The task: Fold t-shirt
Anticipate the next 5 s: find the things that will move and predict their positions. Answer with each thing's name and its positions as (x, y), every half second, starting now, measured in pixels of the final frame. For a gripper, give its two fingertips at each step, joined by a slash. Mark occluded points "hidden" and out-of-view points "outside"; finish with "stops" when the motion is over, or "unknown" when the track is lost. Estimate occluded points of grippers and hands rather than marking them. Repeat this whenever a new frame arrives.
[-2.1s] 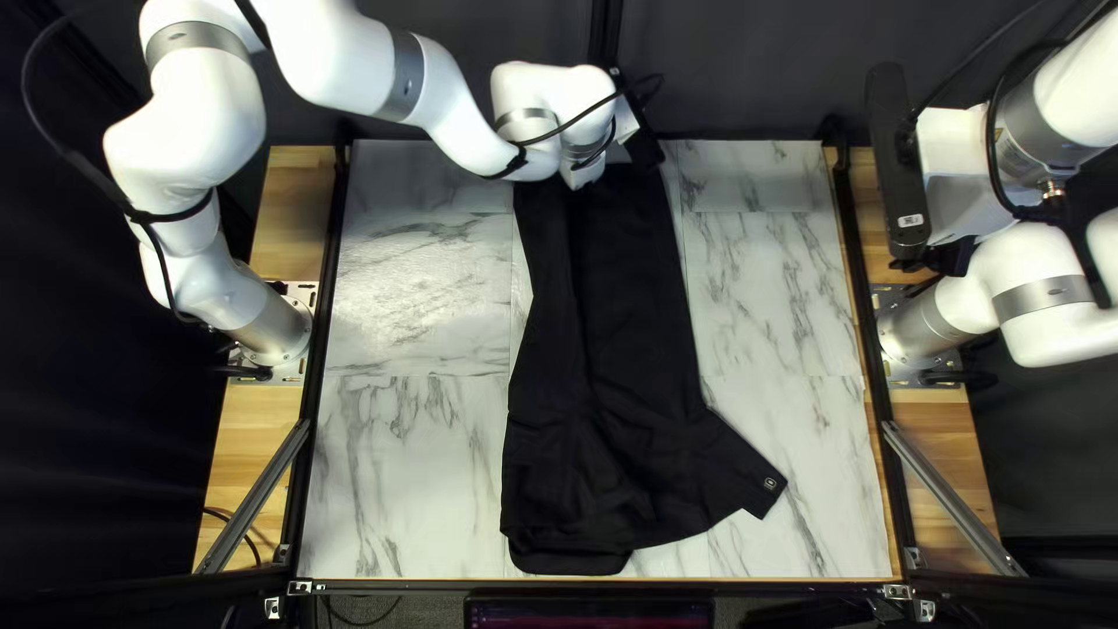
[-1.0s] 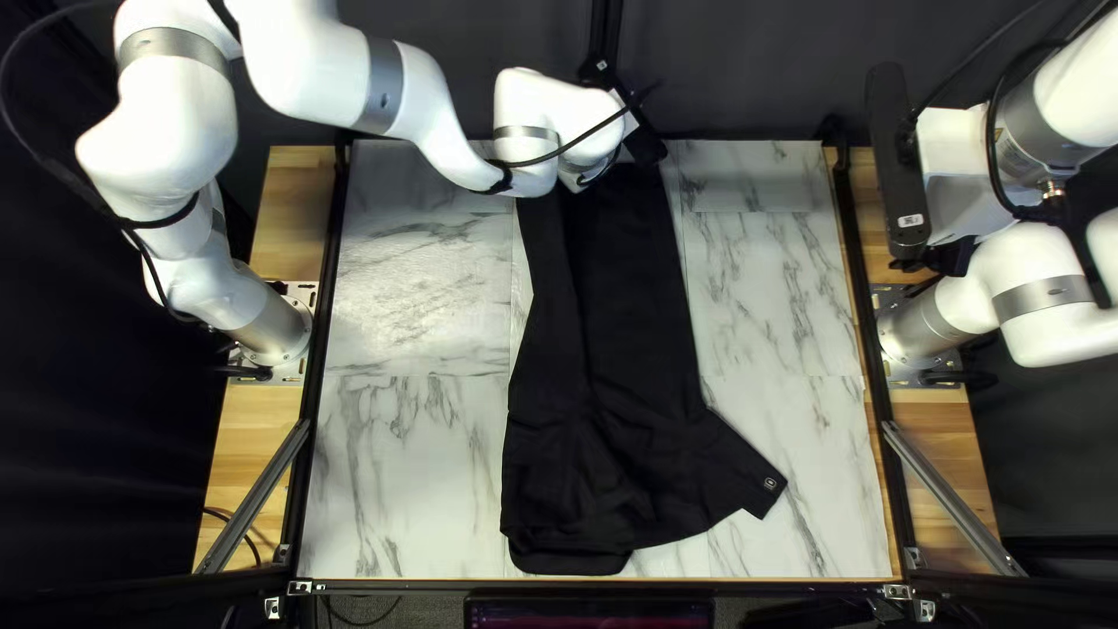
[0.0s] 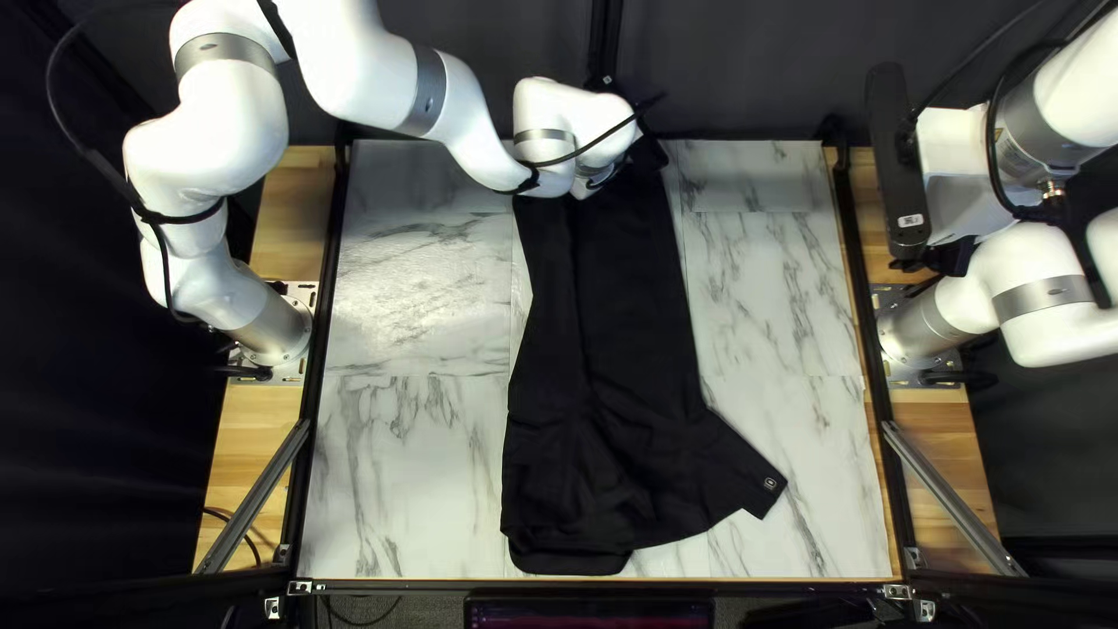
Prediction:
left gripper: (561, 178)/(587, 204) (565, 182)/(584, 200) (570, 186)/(580, 196) (571, 187)/(577, 192) (559, 181)/(565, 184) (539, 179)/(544, 182) (522, 181)/(528, 184) (513, 182)/(519, 185) (510, 182)/(515, 185) stops

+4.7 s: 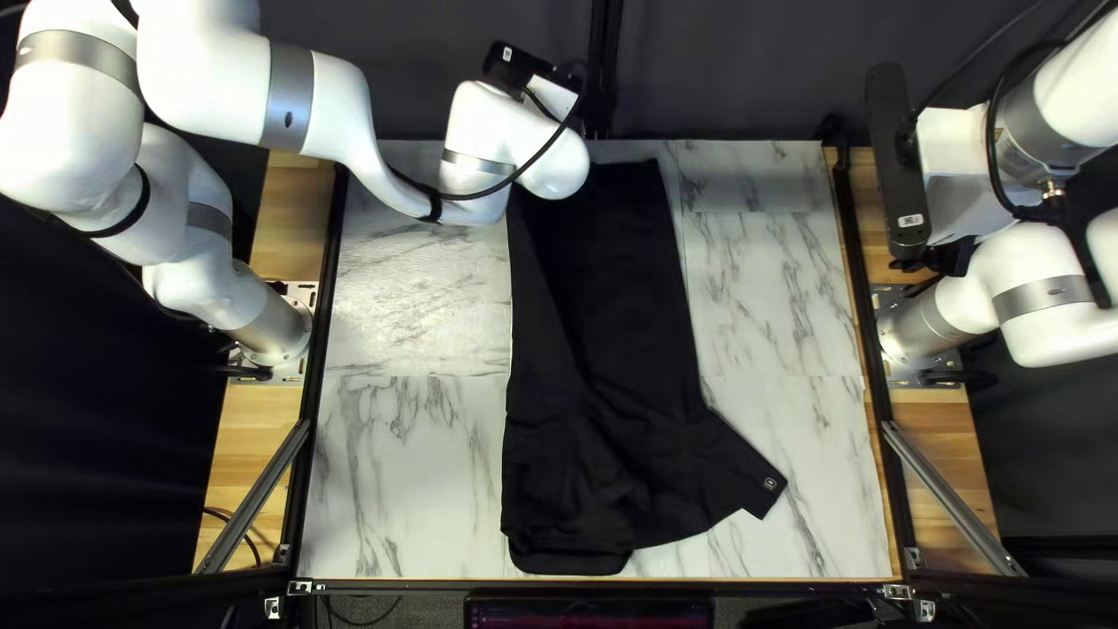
left gripper: (505, 178)/(510, 182) (504, 178)/(509, 182) (519, 178)/(524, 182) (542, 177)/(548, 180) (561, 176)/(566, 180) (567, 178)/(572, 181) (568, 180)/(577, 187) (562, 185)/(578, 199) (555, 190)/(580, 212) (561, 240)/(589, 263) (569, 298)/(598, 318)

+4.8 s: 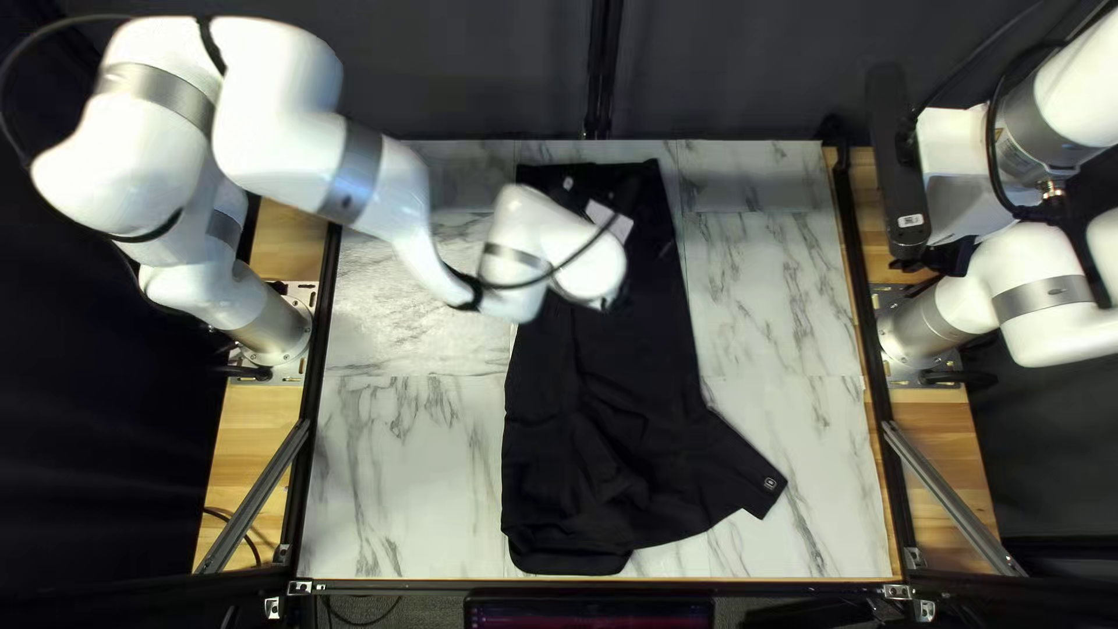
left gripper: (570, 288)/(597, 309) (569, 313)/(599, 331) (568, 338)/(600, 353) (568, 362)/(601, 375) (568, 360)/(601, 371) (575, 363)/(592, 369) (581, 365)/(587, 369) (586, 362)/(592, 366) (591, 359)/(597, 362) (597, 355)/(602, 359) (586, 354)/(605, 364)

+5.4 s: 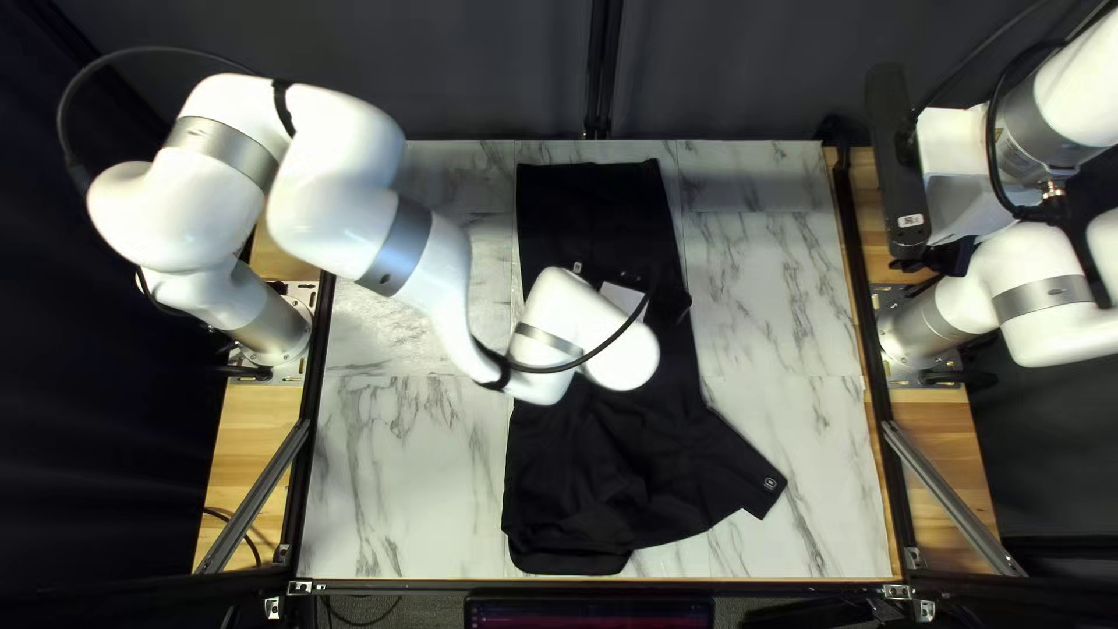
left gripper: (571, 351)/(603, 370) (557, 387)/(590, 403) (559, 416)/(588, 437) (561, 445)/(586, 470) (562, 459)/(584, 487) (559, 459)/(574, 491) (564, 459)/(569, 495) (580, 456)/(585, 493) (591, 451)/(595, 488) (593, 465)/(595, 478) (588, 467)/(590, 474)

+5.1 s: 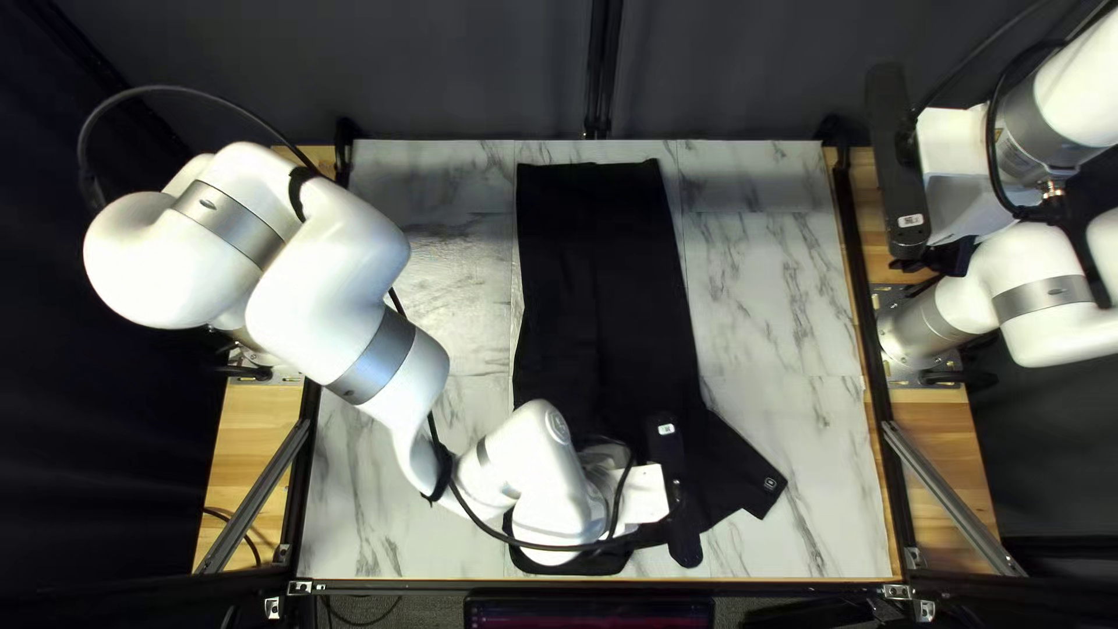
left gripper: (587, 467)/(589, 474) (564, 457)/(575, 481) (552, 460)/(570, 491) (552, 461)/(571, 494) (560, 459)/(579, 492) (551, 474)/(576, 501) (542, 487)/(573, 509) (545, 486)/(574, 504) (550, 486)/(571, 498) (562, 487)/(568, 491) (552, 489)/(557, 494)

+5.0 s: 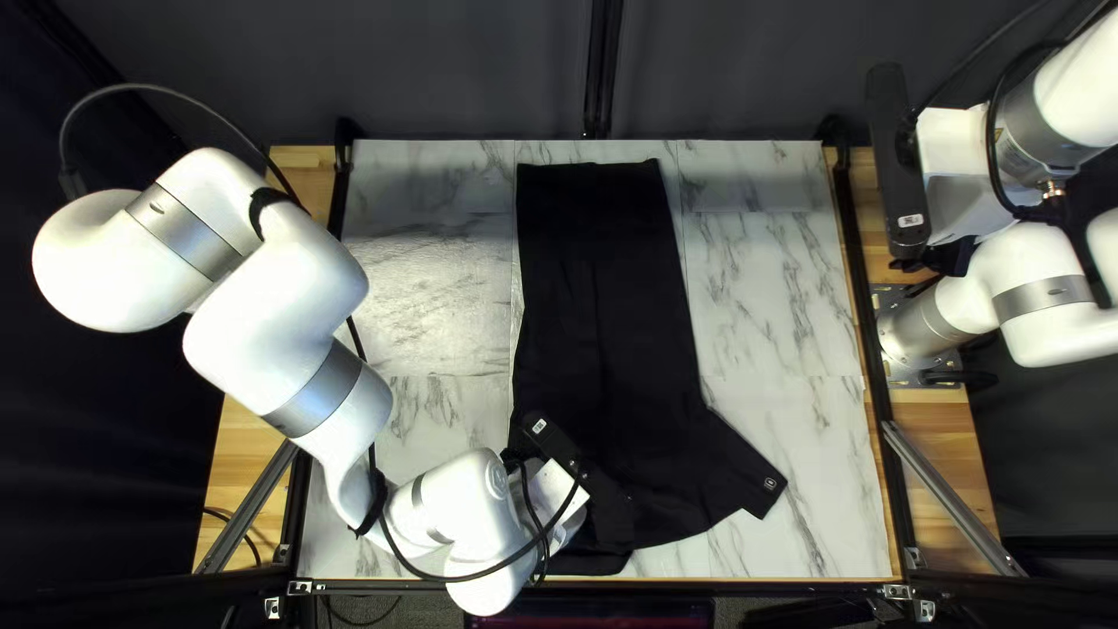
left gripper: (552, 489)/(557, 494) (535, 470)/(552, 491) (540, 442)/(557, 477) (559, 427)/(569, 466) (590, 439)/(592, 477) (620, 456)/(617, 494) (628, 471)/(623, 509) (600, 477)/(595, 517) (600, 471)/(594, 509) (598, 481)/(594, 495) (590, 484)/(589, 491)

